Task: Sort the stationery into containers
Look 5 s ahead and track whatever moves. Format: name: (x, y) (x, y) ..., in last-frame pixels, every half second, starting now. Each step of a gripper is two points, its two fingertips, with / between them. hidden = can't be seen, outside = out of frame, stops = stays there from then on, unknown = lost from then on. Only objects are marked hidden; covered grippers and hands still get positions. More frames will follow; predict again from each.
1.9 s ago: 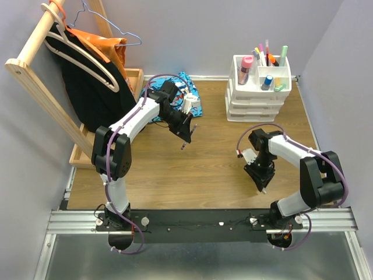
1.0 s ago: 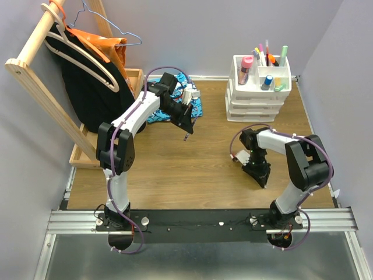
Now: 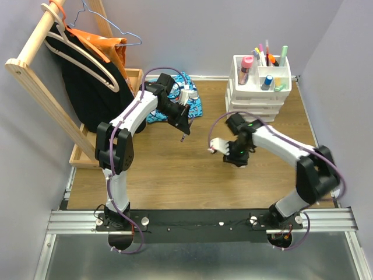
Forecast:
purple pen: (187, 129) (188, 127) (188, 128) (189, 128) (189, 128) (190, 128) (196, 132) (199, 143) (202, 145) (205, 145) (205, 144)
clear pen cap: (241, 166) (241, 166) (240, 166) (241, 167) (241, 167) (241, 154) (235, 143) (226, 128) (219, 126) (213, 128) (213, 130)
robot's left gripper: (189, 133)/(190, 133) (191, 129)/(191, 130) (190, 131)/(190, 131) (190, 133)/(191, 133) (191, 132)/(191, 132) (190, 134)/(191, 134) (198, 137)/(198, 137) (202, 148)/(202, 148) (205, 149)/(205, 149) stops
robot's right gripper: (238, 166)/(238, 158) (242, 163)/(242, 155) (241, 169)/(239, 161) (242, 171)/(240, 163) (241, 169)/(239, 165) (241, 162)/(241, 162) (233, 142)/(233, 142) (227, 127)/(227, 127) (220, 123)/(220, 123) (215, 127)/(215, 127) (214, 131)/(214, 131)

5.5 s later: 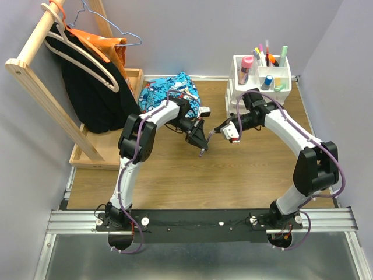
purple pen: (206, 144) (207, 137) (209, 127) (200, 106) (211, 77) (214, 73) (216, 76) (211, 80) (206, 92) (204, 93) (202, 92)
robot's left gripper: (208, 148)/(208, 148) (211, 147)/(211, 146) (214, 132)/(214, 132) (203, 109)/(203, 109) (215, 73)/(214, 73) (207, 82)/(207, 82) (222, 82)/(222, 82) (212, 61)/(212, 61) (206, 89)/(206, 90) (203, 104)/(203, 104) (205, 97)/(205, 97)
robot's right gripper: (214, 131)/(214, 131) (209, 134)/(209, 134) (207, 141)/(207, 141) (204, 114)/(204, 108) (209, 85)/(214, 78) (210, 90)/(216, 84) (210, 98)/(216, 91) (214, 94)/(220, 88) (214, 87)/(221, 83) (205, 86)/(210, 83) (202, 87)/(206, 85)

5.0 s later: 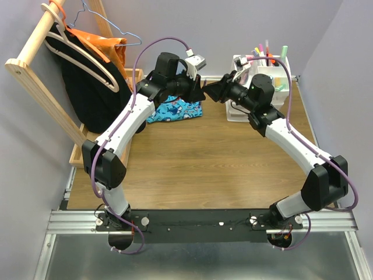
purple pen: (202, 92) (202, 91) (208, 91) (211, 91) (212, 92) (212, 94) (212, 93) (212, 92) (212, 93) (215, 93) (217, 105)
robot's left gripper: (205, 97)/(205, 97) (203, 96)/(205, 97) (168, 80)/(177, 85) (165, 84)/(173, 90) (162, 87)/(168, 91) (163, 91)/(169, 94) (164, 93)/(169, 95) (161, 93)/(165, 94) (165, 94)/(166, 95) (168, 94)/(169, 94) (183, 144)/(184, 145)
robot's right gripper: (202, 87)/(206, 85) (202, 85)/(202, 85) (214, 81)/(214, 81) (215, 83)/(215, 83) (216, 85)/(216, 85) (214, 87)/(214, 87) (215, 86)/(215, 86) (214, 85)/(214, 85) (214, 85)/(214, 85) (217, 85)/(217, 85) (222, 111)/(222, 111)

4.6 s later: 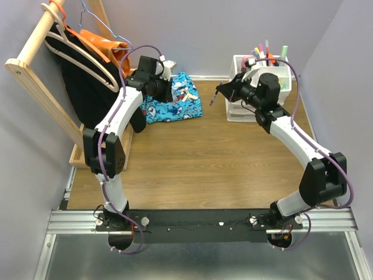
purple pen: (216, 93) (217, 108) (219, 122) (215, 123) (209, 118) (209, 114) (211, 111) (213, 112) (218, 117) stops
blue wire hanger: (104, 30) (107, 27) (109, 25) (110, 23) (110, 22) (109, 23) (109, 24) (108, 25) stops
robot's left gripper: (171, 100)/(172, 100) (185, 146)/(186, 146) (184, 145)/(191, 147) (203, 122)/(207, 129) (210, 122)/(212, 126) (214, 123)/(214, 123) (217, 118)/(217, 118) (218, 116)/(218, 116) (187, 117)/(191, 120) (187, 113)/(191, 117) (213, 97)/(216, 102)
robot's right gripper: (219, 87)/(219, 87) (223, 117)/(223, 117) (222, 121)/(222, 121) (213, 110)/(213, 110) (209, 109)/(209, 109) (208, 108)/(209, 107) (208, 107)/(209, 105) (209, 105)/(209, 105) (215, 113)/(215, 113) (219, 117)/(219, 117) (213, 116)/(213, 116)

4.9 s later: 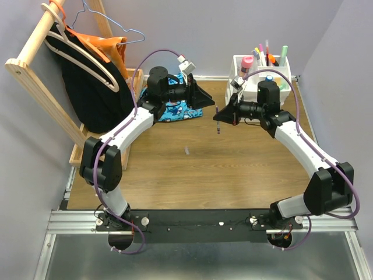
purple pen: (217, 120) (215, 117) (213, 114) (216, 111) (214, 109) (216, 110) (223, 116) (228, 121) (230, 125) (231, 125) (233, 127)
robot's left gripper: (211, 96)/(214, 101) (217, 99)/(218, 102) (219, 100)/(219, 100) (221, 93)/(221, 94) (219, 92)/(220, 92) (213, 87)/(216, 91) (177, 108)/(183, 109) (180, 148)/(186, 148) (182, 146)/(190, 146) (182, 148)/(190, 148) (187, 151)/(192, 151)
robot's right gripper: (214, 116)/(214, 116) (210, 111)/(210, 111) (210, 110)/(210, 110) (210, 114)/(212, 111) (210, 112)/(211, 111) (211, 112)/(211, 112) (220, 119)/(220, 119) (230, 126)/(230, 126) (231, 129)/(231, 129) stops

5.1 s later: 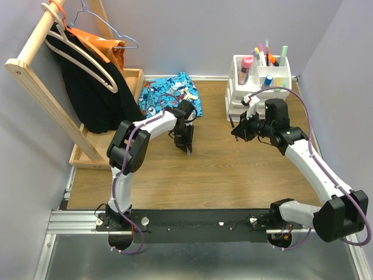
purple pen: (233, 127) (233, 130) (234, 132) (234, 140) (233, 145) (226, 143) (218, 139) (218, 141) (215, 146) stops
clear pen cap: (188, 151) (191, 152) (195, 154) (192, 155) (196, 155) (201, 155) (204, 159) stops
robot's left gripper: (187, 152)/(191, 152) (191, 153)/(192, 153) (196, 154)/(196, 154) (191, 154)/(191, 154) (198, 152)/(198, 152) (201, 156)/(201, 156) (205, 160)/(205, 160) stops
robot's right gripper: (233, 131)/(233, 131) (233, 134)/(233, 134) (234, 135)/(234, 135) (237, 143)/(237, 143) (236, 146)/(236, 146) (228, 140)/(228, 140) (219, 134)/(219, 134) (220, 136)/(220, 136) (218, 140)/(218, 140) stops

